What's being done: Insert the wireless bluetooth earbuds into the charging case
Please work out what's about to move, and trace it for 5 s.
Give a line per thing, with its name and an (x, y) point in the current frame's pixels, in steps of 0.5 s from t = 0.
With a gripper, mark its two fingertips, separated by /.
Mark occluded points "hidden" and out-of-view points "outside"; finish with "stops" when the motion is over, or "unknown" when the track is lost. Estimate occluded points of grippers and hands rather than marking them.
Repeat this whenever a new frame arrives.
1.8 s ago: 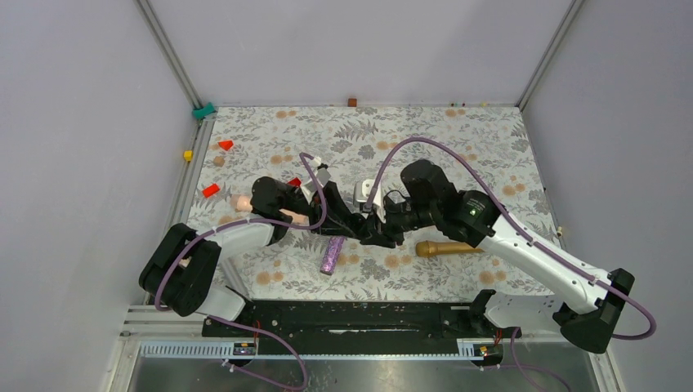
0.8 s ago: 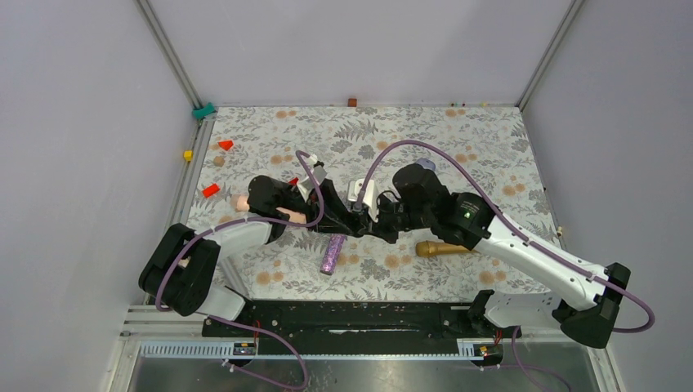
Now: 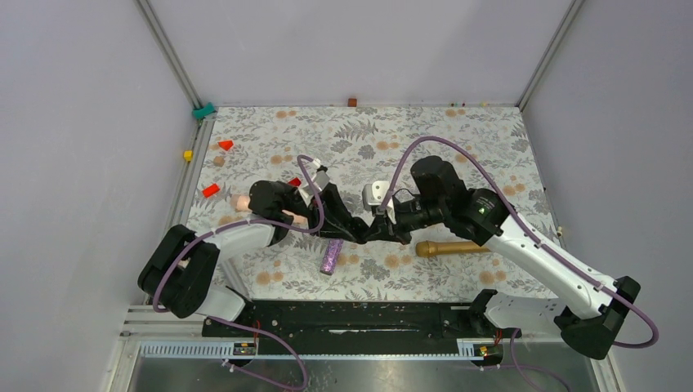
black charging case: (364, 233) (365, 236) (365, 231) (367, 229) (369, 226) (371, 223) (371, 219) (371, 216) stops
robot's left gripper: (362, 231)/(358, 238) (364, 234)/(360, 241) (366, 232)/(362, 238) (371, 227)/(368, 233) (371, 227)/(368, 232) (373, 226)/(371, 230) (372, 217)/(370, 221) stops
robot's right gripper: (364, 237)/(364, 237) (369, 243)/(369, 243) (367, 236)/(367, 236) (371, 232)/(371, 232) (370, 230)/(370, 230) (375, 224)/(375, 224) (375, 219)/(376, 214) (378, 220)/(381, 210) (380, 217)/(384, 204) (376, 221)/(380, 206) (379, 210)/(379, 208)

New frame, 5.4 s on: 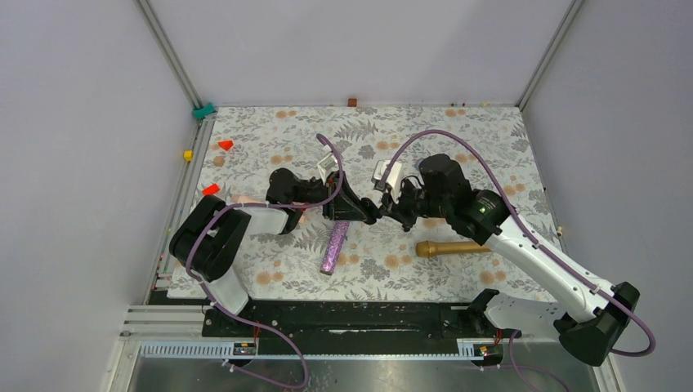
black charging case: (369, 212) (369, 211) (367, 207) (366, 206) (365, 206) (363, 206) (362, 209) (361, 210) (359, 212) stops
robot's right gripper: (379, 211)/(379, 209) (376, 207)/(377, 206) (374, 207)/(375, 206) (374, 206)/(375, 205) (372, 206)/(372, 205) (369, 204)/(370, 203) (367, 210)/(368, 209) (367, 211)/(367, 210) (365, 213)/(366, 211) stops

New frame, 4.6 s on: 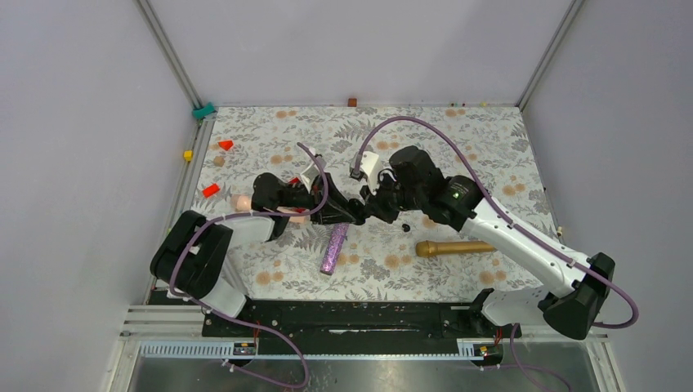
robot's right gripper: (363, 211)/(364, 210) (361, 214)/(361, 213) (360, 210)/(361, 209) (362, 206)/(362, 205) (360, 212)/(363, 206) (367, 212)/(379, 190) (374, 220)/(386, 188) (357, 223)/(366, 195) (367, 208)/(383, 179) (367, 193)/(390, 173) (364, 194)/(385, 184)

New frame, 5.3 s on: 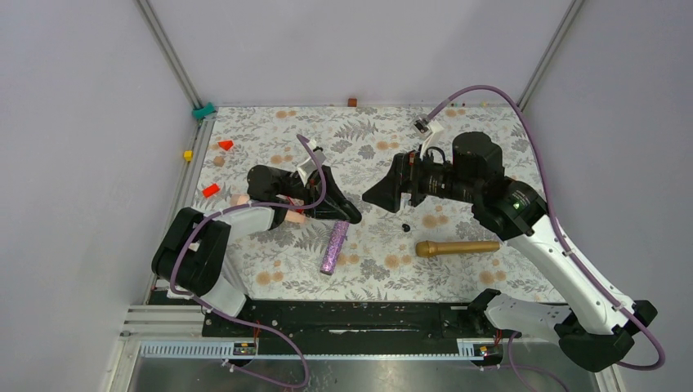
black charging case: (353, 215) (354, 216) (356, 217) (358, 220) (361, 224) (361, 227) stops
robot's left gripper: (354, 211)/(351, 217) (354, 211)/(351, 217) (357, 213)/(354, 219) (363, 218)/(360, 223) (363, 220)/(360, 226) (364, 223)/(360, 229) stops
robot's right gripper: (363, 195)/(383, 184) (369, 204)/(389, 182) (367, 230)/(375, 201) (357, 228)/(365, 202) (363, 219)/(374, 192) (372, 213)/(385, 184) (363, 224)/(371, 198) (362, 237)/(367, 210) (366, 230)/(375, 202) (372, 222)/(384, 194) (375, 228)/(383, 198)

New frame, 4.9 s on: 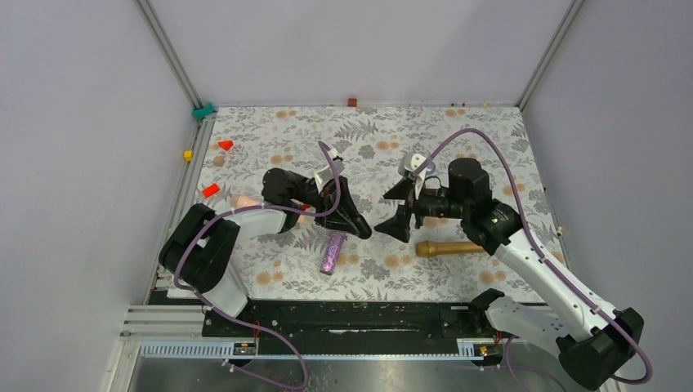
black charging case: (364, 231) (363, 230) (366, 231) (371, 222) (373, 215) stops
robot's left gripper: (365, 226)/(361, 232) (365, 227)/(361, 233) (367, 227)/(363, 232) (372, 221)/(370, 225) (375, 217)/(374, 218) stops
robot's right gripper: (375, 226)/(384, 196) (370, 226)/(378, 197) (365, 235)/(369, 212) (368, 226)/(378, 200) (368, 216)/(382, 198) (374, 208)/(388, 193) (380, 200)/(399, 184) (385, 198)/(404, 179) (377, 205)/(392, 188) (377, 204)/(385, 194) (376, 205)/(381, 198)

